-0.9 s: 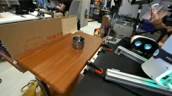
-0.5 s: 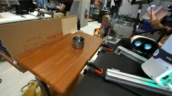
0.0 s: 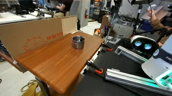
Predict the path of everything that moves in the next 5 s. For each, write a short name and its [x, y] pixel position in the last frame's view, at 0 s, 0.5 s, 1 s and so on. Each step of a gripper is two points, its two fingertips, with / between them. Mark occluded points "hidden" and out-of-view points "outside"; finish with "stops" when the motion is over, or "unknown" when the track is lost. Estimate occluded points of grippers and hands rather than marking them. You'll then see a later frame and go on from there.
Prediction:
gripper: [115, 13]/[109, 8] [115, 13]/[109, 8] [115, 14]/[109, 9] [112, 19]/[105, 15] [106, 21]/[97, 19] [99, 24]/[89, 23] [93, 29]/[81, 30] [88, 34]/[76, 36] [85, 38]/[75, 41] [83, 40]/[76, 43] [80, 41]/[78, 42]

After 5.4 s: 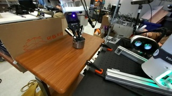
black and white marker: [78, 42] [78, 40] [76, 37] [74, 37] [72, 36] [69, 37] [63, 42] [58, 48] [59, 49] stops
gripper: [80, 41]/[78, 41] [80, 39]/[78, 39] [80, 36]/[77, 36] [77, 39]/[74, 40] [76, 37]/[73, 38] [73, 37]/[70, 38] [65, 45]/[62, 45] [61, 50]/[58, 51] [61, 53]/[58, 54] [65, 50]/[54, 54] [66, 49]/[52, 53]

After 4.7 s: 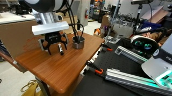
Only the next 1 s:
black and white marker: [61, 49] [58, 50] [56, 50]
gripper: [66, 49]/[52, 53] [65, 48]/[50, 52] [66, 37]/[49, 40]

